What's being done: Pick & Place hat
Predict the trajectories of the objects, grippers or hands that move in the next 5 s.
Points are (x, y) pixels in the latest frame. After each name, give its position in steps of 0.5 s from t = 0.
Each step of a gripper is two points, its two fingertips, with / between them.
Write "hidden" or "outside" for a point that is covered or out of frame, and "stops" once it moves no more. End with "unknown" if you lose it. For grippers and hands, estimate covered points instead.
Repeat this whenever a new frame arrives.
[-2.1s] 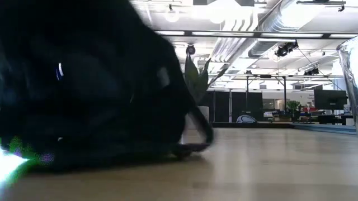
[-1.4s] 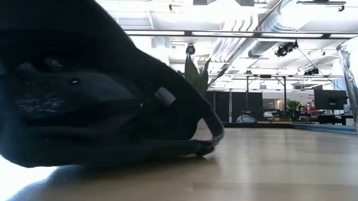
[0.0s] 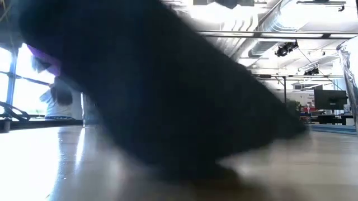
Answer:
dark blue baseball cap: (162, 87) (174, 73) (185, 59) (175, 73) (183, 61) (210, 59) (242, 59) (273, 59) (280, 37) (219, 70) (140, 103)
robot's left gripper: outside outside outside outside outside outside (81, 17)/(81, 17) outside outside outside outside
robot's right gripper: outside (136, 94)/(136, 94) outside outside/(269, 26) (211, 75)/(219, 87) (267, 54)/(268, 54) (244, 22)/(249, 30) outside (181, 40)/(182, 41) outside outside

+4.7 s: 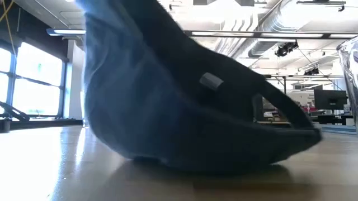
dark blue baseball cap: (179, 99) (115, 105) (131, 99) (131, 99) (147, 105) (167, 94) (184, 69) (127, 108) (112, 117) (122, 105) (124, 102)
robot's left gripper: outside outside outside outside outside (104, 2)/(104, 2) (83, 26)/(83, 25) (19, 21)/outside outside outside outside
robot's right gripper: outside outside outside outside outside outside outside outside outside outside (144, 47)/(156, 67)

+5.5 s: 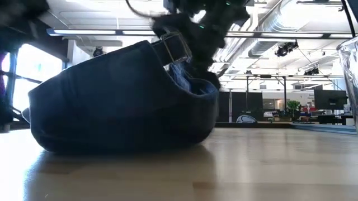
dark blue baseball cap: (123, 102) (159, 106) (167, 107) (161, 109) (138, 80) (115, 51) (120, 31) (143, 17) (143, 34) (145, 41) (146, 33)
robot's left gripper: (6, 125)/(6, 125) (94, 82)/(94, 82) outside outside (160, 26)/(160, 26) (139, 84)/(139, 84) (141, 28)/(141, 28) outside outside outside outside
robot's right gripper: (160, 95)/(169, 103) (228, 64)/(233, 72) (220, 45)/(233, 58) (193, 94)/(212, 113) (189, 70)/(190, 71) (185, 10)/(186, 12) (191, 13)/(191, 14) (198, 40)/(198, 41) (200, 46)/(201, 47) (199, 61)/(199, 62) (186, 31)/(186, 32)

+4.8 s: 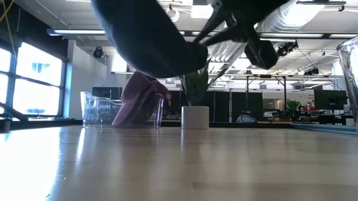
dark blue baseball cap: (148, 36) (143, 30) (131, 33) (119, 36) (112, 38) (129, 34) (133, 37) (133, 27) (140, 10) (135, 12) (110, 23)
robot's right gripper: (191, 47)/(191, 47) (179, 21)/(180, 22) (180, 34)/(180, 35) (181, 28)/(182, 29) (162, 14)/(163, 15) (179, 43)/(179, 44) (179, 51)/(180, 51) (163, 26)/(163, 27) outside (164, 15)/(164, 16) (165, 8)/(165, 9)

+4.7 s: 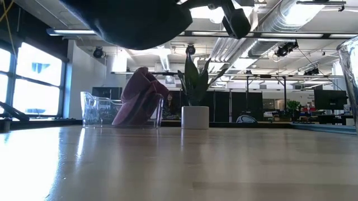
dark blue baseball cap: (129, 17) (98, 27) (86, 11) (77, 13) (98, 38) (134, 73) (169, 108) (169, 108) (169, 110) stops
robot's right gripper: (165, 15)/(166, 15) (167, 4)/(168, 5) outside outside outside (204, 44)/(204, 45) (198, 62)/(212, 73) outside (228, 46)/(199, 61) (221, 40)/(219, 41) (200, 52)/(200, 54)

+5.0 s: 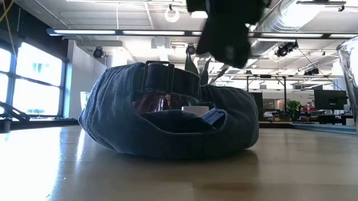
dark blue baseball cap: (169, 112) (169, 112) (178, 91) (186, 71) (203, 108) (206, 118) (179, 120) (179, 121) (214, 123) (222, 124) (218, 123)
robot's left gripper: outside outside outside outside (128, 40)/(139, 26) (167, 81)/(182, 73) (125, 57)/(136, 52) (130, 90)/(145, 81) (122, 88)/(132, 83) outside outside
robot's right gripper: (200, 52)/(200, 54) (202, 43)/(182, 65) (210, 90)/(200, 93) outside (215, 97)/(217, 99) (218, 83)/(229, 91) (262, 31)/(251, 52) (193, 102)/(199, 106) (269, 124)/(269, 124) (254, 69)/(241, 77) (228, 156)/(217, 149)

